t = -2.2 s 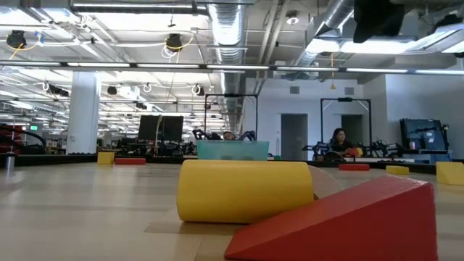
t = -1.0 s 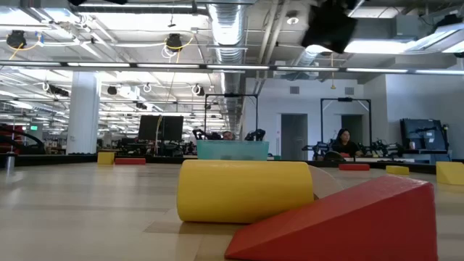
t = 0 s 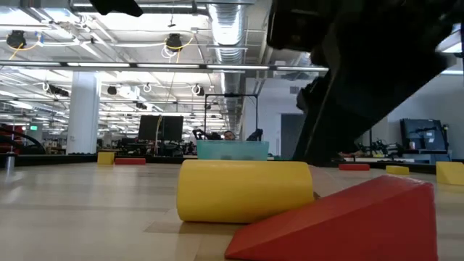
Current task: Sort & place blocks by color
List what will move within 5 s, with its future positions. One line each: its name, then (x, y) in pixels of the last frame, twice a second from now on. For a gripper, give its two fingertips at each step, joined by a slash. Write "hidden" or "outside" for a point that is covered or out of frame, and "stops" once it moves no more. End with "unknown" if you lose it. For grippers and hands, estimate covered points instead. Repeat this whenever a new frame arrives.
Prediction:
yellow cylinder block: (246, 191) (239, 191) (233, 190) (226, 189) stops
rounded plain wooden block: (317, 182) (297, 152) (278, 122) (259, 91) hidden hidden hidden hidden hidden hidden hidden
robot's left gripper: (140, 16)/outside (143, 17)/outside (143, 22)/outside (159, 57)/(160, 21) (194, 21)/outside (179, 44)/(190, 12) (172, 74)/(171, 58) (188, 113)/(161, 89) (171, 91)/(129, 56) (213, 75)/(208, 12) (218, 193)/(218, 219)
robot's right gripper: (311, 160)/(295, 171) (303, 207)/(296, 199) (278, 92)/(280, 99) (259, 94)/(263, 97) (246, 120)/(254, 125) (252, 98)/(264, 108) (317, 67)/(326, 79) (352, 52)/(360, 75) (368, 42)/(374, 75) outside outside

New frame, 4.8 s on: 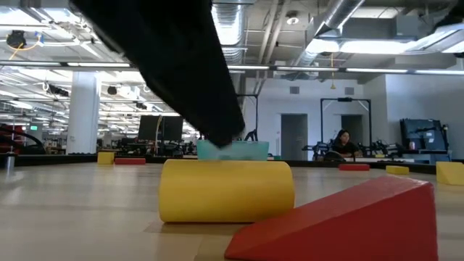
yellow cylinder block: (227, 191) (227, 190) (212, 159) hidden hidden hidden hidden hidden hidden hidden hidden
flat yellow block: (397, 170) (397, 170) (397, 170) (397, 170) (397, 170) (397, 170) (397, 170) (395, 170) (391, 170) (356, 158) (199, 98)
robot's left gripper: (226, 146)/(230, 141) (211, 206)/(205, 230) (171, 122)/(164, 114) outside outside outside (134, 42)/(117, 16) (153, 50)/(159, 27) (156, 60)/(162, 39) (144, 66)/(150, 37) (123, 60)/(139, 40)
robot's right gripper: outside outside outside/(453, 56) (452, 26)/(433, 55) (411, 41)/(402, 63) (394, 57)/(397, 74) (389, 100)/(419, 93) (378, 152)/(409, 148) (379, 171)/(409, 171) (363, 162)/(369, 162) (257, 40)/(260, 47)

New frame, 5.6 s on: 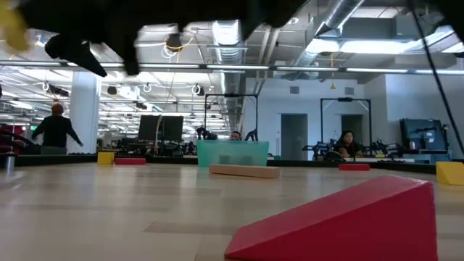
robot's left gripper: (107, 76)/(128, 62) (104, 78)/(126, 66) (105, 77)/(127, 66) (103, 80)/(126, 69) (104, 114)/(132, 114) (95, 143)/(126, 146) (95, 148)/(126, 151) (121, 139)/(142, 140) (134, 145)/(141, 148) (137, 159)/(138, 162) (133, 161)/(133, 162)
robot's right gripper: outside/(2, 5) outside outside outside/(60, 13) (271, 1)/(263, 20) (314, 13)/(304, 22) (322, 42)/(316, 49) (316, 40)/(311, 47) (314, 38)/(311, 45) (317, 30)/(313, 38) (316, 29)/(313, 38)

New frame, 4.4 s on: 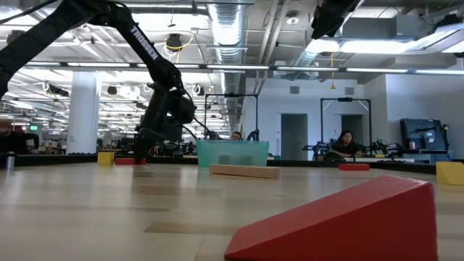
flat red block: (130, 161) (130, 161) (144, 150) (194, 61) (241, 18) hidden (260, 1) hidden (311, 7) (399, 24) hidden
robot's left gripper: (135, 158)/(136, 162) (133, 162)/(134, 163) (145, 149)/(146, 150) (208, 75)/(209, 70) (246, 2)/outside outside outside outside (262, 2)/outside (222, 48)/(227, 38) (225, 44)/(229, 36)
robot's right gripper: (317, 30)/(313, 38) (316, 29)/(313, 38) (336, 30)/(332, 39) (293, 3)/(289, 12) outside outside outside outside (270, 5)/(272, 6) (399, 28)/(399, 32) outside

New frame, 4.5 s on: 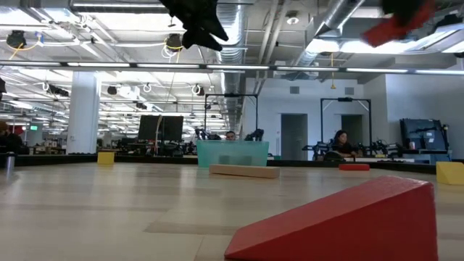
long plain wooden block: (244, 171) (244, 171) (244, 171) (244, 171) (244, 171) (244, 171) (244, 171) (244, 171) (246, 159) (243, 115) (218, 126)
robot's left gripper: (222, 48)/(227, 38) (225, 44)/(229, 36) (227, 42)/(230, 32) (229, 39)/(233, 29) (229, 52)/(232, 42) (204, 101)/(194, 97) (242, 119)/(228, 121) (253, 163)/(240, 168) (244, 174)/(238, 175) (251, 107)/(250, 105) (219, 134)/(220, 132)
robot's right gripper: (399, 28)/(399, 32) outside outside outside outside (359, 66)/(359, 85) (366, 81)/(365, 101) (376, 76)/(375, 99) (377, 78)/(375, 100) (390, 99)/(391, 113) (383, 112)/(394, 120)

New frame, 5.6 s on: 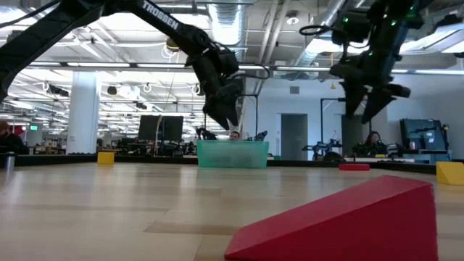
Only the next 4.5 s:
flat red block: (354, 167) (354, 167) (354, 167) (354, 167) (354, 164) (353, 159) (335, 165) (335, 167) (329, 159) (326, 132)
robot's left gripper: (229, 129)/(236, 125) (220, 88)/(228, 83) (191, 77)/(198, 72) (187, 36)/(193, 27) (156, 54)/(165, 48) (151, 48)/(160, 42) (152, 47)/(161, 41) (154, 46)/(163, 39) (154, 47)/(163, 39) (158, 47)/(167, 39)
robot's right gripper: (346, 118)/(363, 122) (343, 150)/(361, 153) (343, 143)/(343, 143) (361, 161)/(352, 160) (356, 163)/(348, 162) (349, 156)/(344, 155) (328, 119)/(323, 123) (335, 152)/(322, 151) (342, 173)/(327, 171) (325, 134)/(322, 134)

